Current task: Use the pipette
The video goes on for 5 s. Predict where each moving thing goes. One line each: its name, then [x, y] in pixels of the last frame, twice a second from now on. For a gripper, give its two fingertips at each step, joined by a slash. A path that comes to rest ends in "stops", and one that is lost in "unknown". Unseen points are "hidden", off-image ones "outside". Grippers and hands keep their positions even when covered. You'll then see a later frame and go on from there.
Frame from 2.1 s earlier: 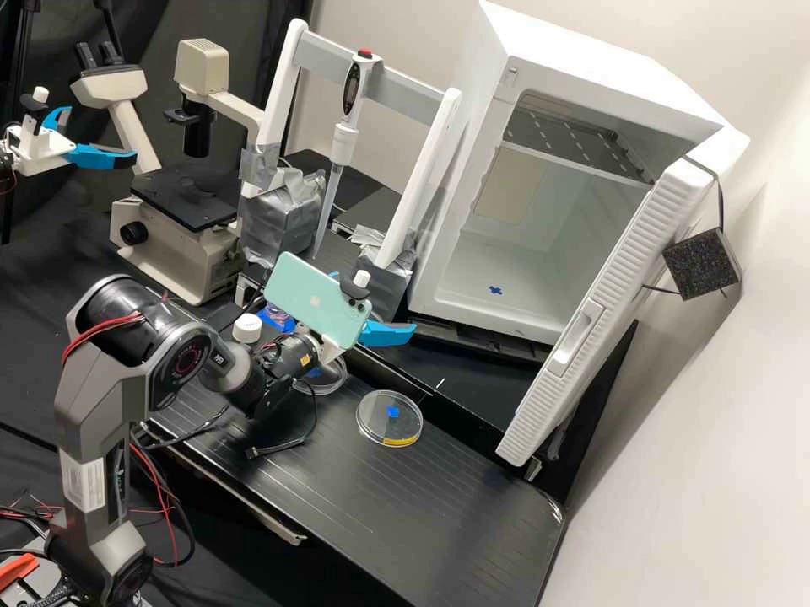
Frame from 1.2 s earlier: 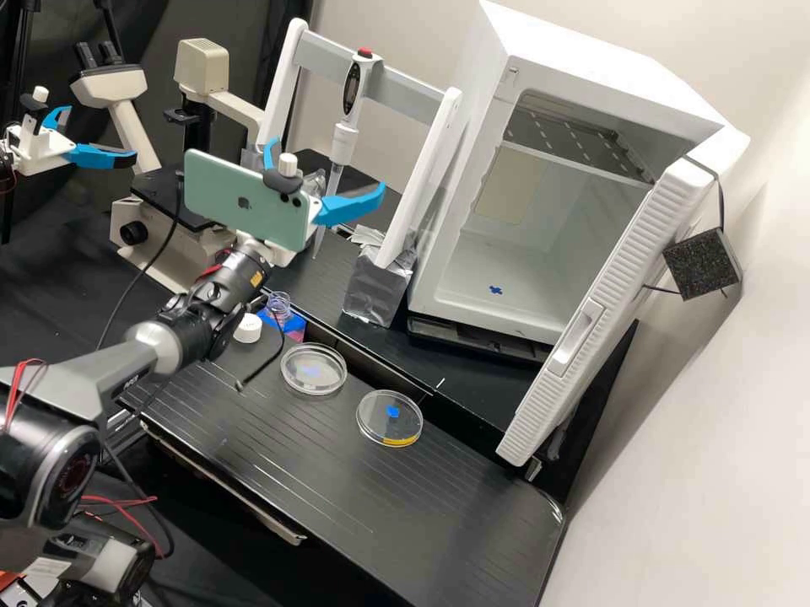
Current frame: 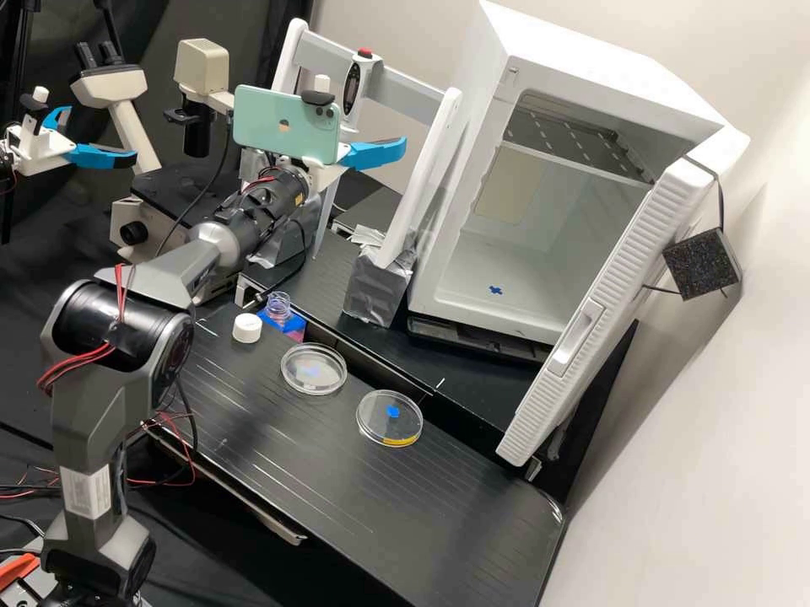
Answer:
white pipette with red button: [344, 142] [344, 142] [344, 142] [344, 142] [347, 143] [348, 144] [344, 139] [343, 129] [339, 132] [333, 154] [314, 183]
robot's right gripper: [372, 132]/[349, 125] [372, 138]/[349, 132] [372, 138]/[348, 132] [364, 134]/[341, 128] [366, 134]/[343, 128] [365, 134]/[342, 128] [362, 129]/[339, 122] [363, 121]/[340, 112] [359, 126]/[335, 117] [354, 147]/[329, 136] [334, 178]/[310, 167]

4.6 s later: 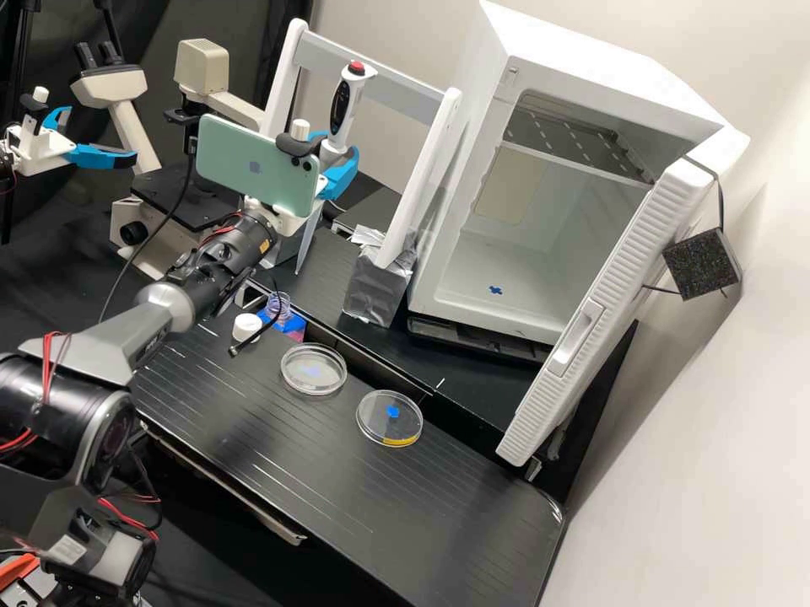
white pipette with red button: [332, 158] [313, 185] [310, 193] [295, 207] [287, 233] [290, 232] [292, 226] [296, 212] [318, 223] [340, 249] [334, 250]
robot's right gripper: [351, 154]/[326, 143] [334, 179]/[310, 168] [331, 187]/[307, 175] [315, 198]/[291, 187] [305, 226]/[282, 218] [310, 235]/[287, 226] [309, 210]/[285, 200] [299, 176]/[271, 167] [349, 210]/[320, 195] [369, 241]/[341, 225] [363, 248]/[335, 232]

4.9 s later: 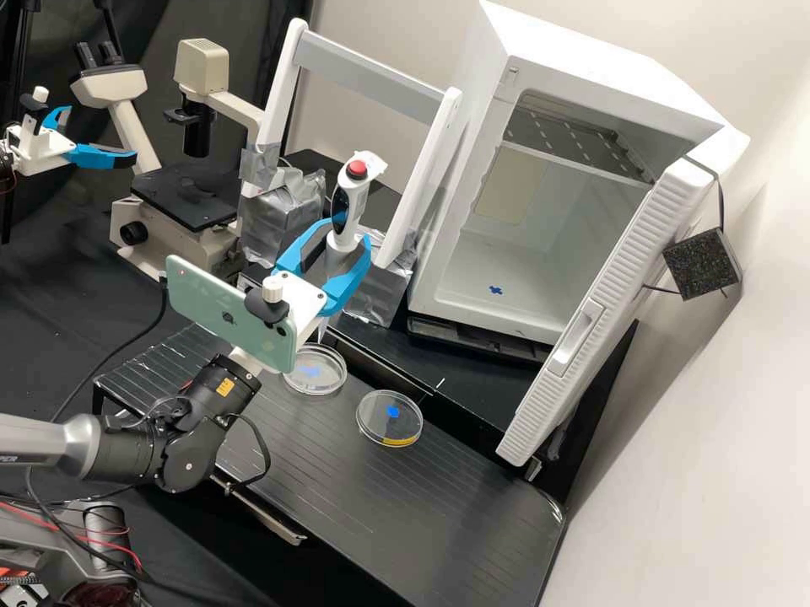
white pipette with red button: [339, 255] [315, 228] [276, 118] [307, 114] [338, 111] [345, 110] [345, 111] [345, 113] [344, 123] [342, 132] [339, 138]
robot's right gripper: [366, 249]/[338, 232] [341, 216]/[311, 203] [300, 107]/[269, 100] [350, 98]/[323, 92] [366, 101]/[340, 94] [340, 116]/[315, 107] [340, 115]/[315, 107] [363, 99]/[338, 90] [356, 115]/[331, 106] [379, 134]/[306, 108] [392, 142]/[306, 113]

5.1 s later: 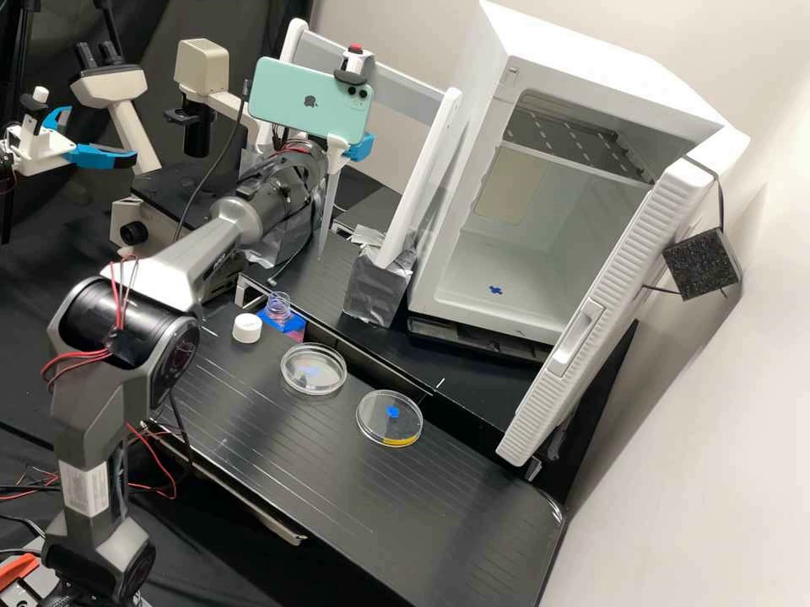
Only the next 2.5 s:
robot's right gripper: [390, 144]/[304, 114] [410, 184]/[323, 140] [380, 288]/[297, 234] [362, 325]/[283, 264] [412, 291]/[342, 221] [406, 253]/[325, 184]

